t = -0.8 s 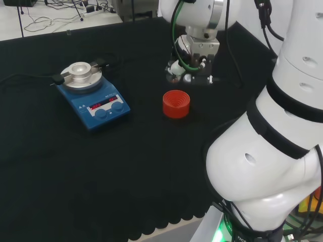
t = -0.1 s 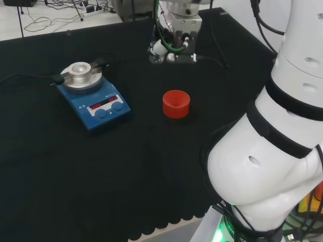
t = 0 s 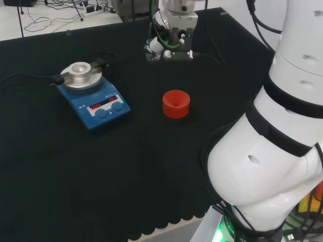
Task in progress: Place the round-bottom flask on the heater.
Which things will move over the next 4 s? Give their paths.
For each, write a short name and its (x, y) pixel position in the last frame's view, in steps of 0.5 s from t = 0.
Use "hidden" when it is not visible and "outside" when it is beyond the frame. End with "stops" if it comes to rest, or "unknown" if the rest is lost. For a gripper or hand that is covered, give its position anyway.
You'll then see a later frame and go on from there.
clear glass round-bottom flask: (153, 52) (125, 41) (107, 48) (91, 53) (83, 56) (81, 59) (80, 61) stops
robot's hand: (153, 46) (125, 36) (101, 41) (90, 48) (81, 52) (78, 56) (79, 57) (78, 57) (74, 53)

